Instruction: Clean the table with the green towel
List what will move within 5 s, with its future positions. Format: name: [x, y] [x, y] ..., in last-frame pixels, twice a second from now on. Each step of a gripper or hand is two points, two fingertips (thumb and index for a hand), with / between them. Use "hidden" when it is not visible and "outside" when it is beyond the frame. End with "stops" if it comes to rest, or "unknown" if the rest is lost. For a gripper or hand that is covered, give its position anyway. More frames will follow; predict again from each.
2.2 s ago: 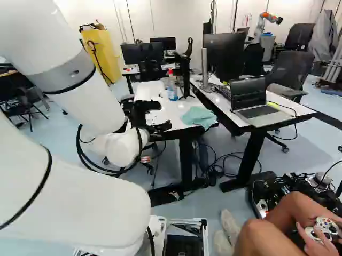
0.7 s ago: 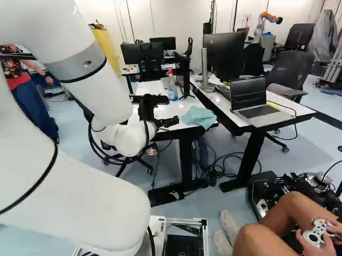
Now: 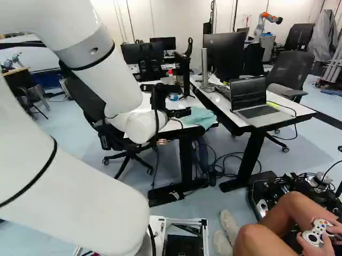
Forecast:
hand on the right: [327, 229]/[334, 239] [327, 229]/[334, 239] [326, 229]/[334, 239] [325, 229]/[333, 239] [326, 229]/[333, 239] [325, 228]/[333, 239] [326, 226]/[334, 239] [327, 222]/[334, 239] [326, 221]/[334, 239] [327, 226]/[334, 240] [327, 229]/[334, 240]
robot's right gripper: [167, 107]/[190, 110] [176, 108]/[199, 111] [184, 109]/[206, 113] [188, 110]/[210, 114] [190, 110]/[210, 114] [191, 112]/[211, 114] [190, 114]/[210, 117] [192, 114]/[209, 117] [198, 116]/[203, 116] [199, 113]/[202, 114] [198, 110]/[201, 110]

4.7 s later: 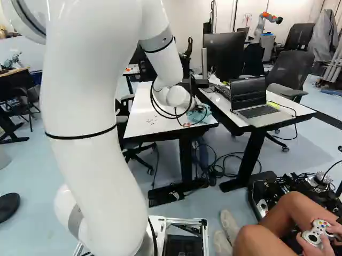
green towel: [198, 114] [195, 112] [190, 109] [184, 106] [177, 103] [171, 102] [168, 103] [167, 107] [167, 109] stops
robot's right gripper: [199, 111]/[202, 112] [196, 108]/[199, 109] [190, 106]/[194, 106] [184, 104]/[188, 104] [178, 100]/[181, 100] [172, 99]/[175, 99] [167, 100]/[170, 100] [167, 105]/[171, 105] [168, 107]/[171, 107] [168, 110]/[171, 110] [168, 111]/[171, 111]

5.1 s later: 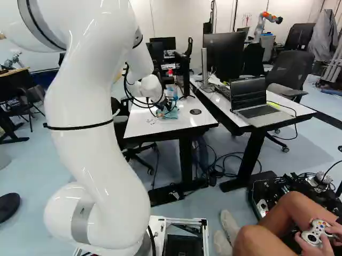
green towel: [168, 111] [168, 111] [166, 112] [161, 112] [154, 114] [148, 117] [151, 118] [155, 119] [160, 120] [164, 118] [163, 115]
hand on the right: [325, 229]/[333, 241] [325, 229]/[333, 241] [325, 223]/[333, 241] stops
robot's right gripper: [168, 111]/[171, 111] [168, 112]/[171, 112] [167, 112]/[170, 112] [161, 112]/[164, 112] [154, 113]/[157, 113] [147, 116]/[150, 116] [146, 120]/[150, 119] [152, 122]/[156, 121] [160, 121]/[164, 121] [165, 118]/[168, 117] [164, 114]/[167, 114]

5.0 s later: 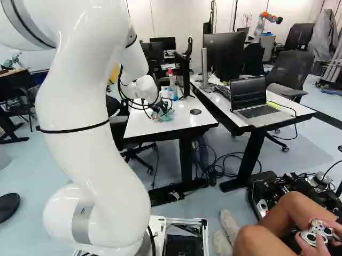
green towel: [163, 115] [159, 112] [154, 114] [150, 117] [145, 119] [145, 122] [145, 124] [145, 126] [144, 126] [147, 125] [150, 124]
hand on the left: [318, 235]/[297, 233] [320, 237]/[297, 233] [322, 237]/[297, 233] [325, 236]/[297, 233] [327, 236]/[297, 234] [327, 237]/[297, 234] [327, 237]/[297, 234] [326, 237]/[297, 234] [324, 235]/[297, 234] stops
robot's right gripper: [164, 114]/[167, 114] [159, 112]/[162, 111] [152, 112]/[155, 112] [147, 116]/[150, 115] [145, 120]/[148, 119] [149, 122]/[152, 122] [148, 120]/[152, 120] [144, 123]/[148, 122] [143, 124]/[147, 123] [142, 122]/[146, 122] [146, 121]/[150, 121]

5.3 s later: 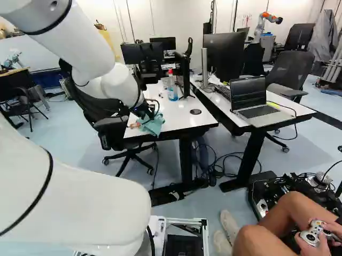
green towel: [151, 123] [159, 118] [162, 112] [164, 109] [166, 110] [168, 111] [169, 113] stops
robot's right gripper: [151, 120]/[155, 120] [159, 114]/[163, 114] [162, 109]/[166, 109] [164, 106]/[168, 106] [167, 106]/[170, 107] [169, 110]/[172, 110] [169, 111]/[172, 111] [169, 113]/[172, 113] stops

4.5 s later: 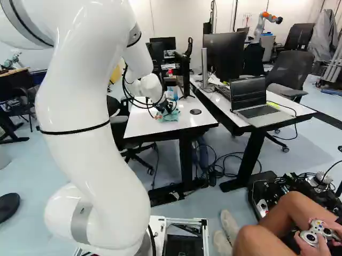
green towel: [169, 114] [167, 114] [162, 113] [156, 114] [152, 116] [157, 119] [161, 118] [165, 117] [162, 113] [156, 112] [151, 115]
robot's right gripper: [168, 115]/[172, 115] [167, 114]/[171, 114] [161, 112]/[164, 112] [154, 113]/[157, 113] [152, 116]/[155, 116] [156, 119]/[159, 119] [163, 119]/[166, 119] [166, 115]/[169, 115] [162, 113]/[165, 112] [156, 112]/[159, 112] [150, 114]/[153, 114]

